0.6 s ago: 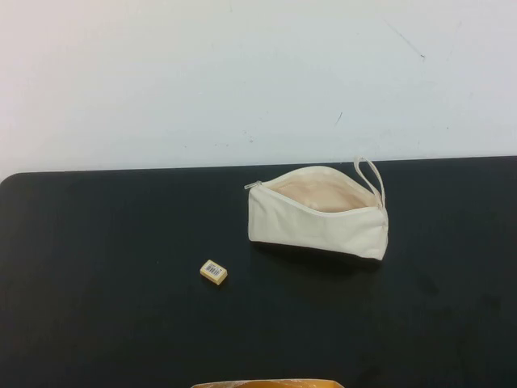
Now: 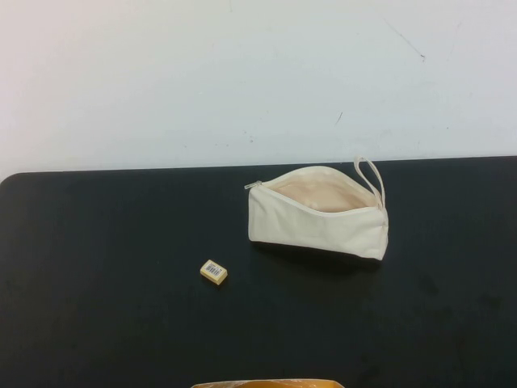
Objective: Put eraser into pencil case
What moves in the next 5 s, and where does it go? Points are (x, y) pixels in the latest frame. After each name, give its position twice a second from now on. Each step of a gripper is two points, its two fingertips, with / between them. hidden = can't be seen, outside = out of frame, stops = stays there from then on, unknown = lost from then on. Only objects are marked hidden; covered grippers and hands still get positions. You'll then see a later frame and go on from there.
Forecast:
robot's left gripper: outside outside outside (26, 251)/(26, 251) (129, 229)/(130, 230) (182, 243)/(214, 264) (198, 263)/(227, 284) (204, 271)/(220, 282) (264, 174)/(284, 184) (325, 170)/(350, 182) (310, 111)/(317, 115)

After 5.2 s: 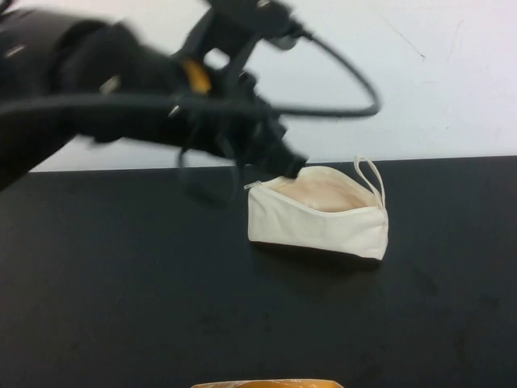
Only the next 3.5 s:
robot's left gripper: (280, 128)/(281, 129) (154, 161)/(154, 162) (47, 211)/(47, 211) outside outside outside outside outside

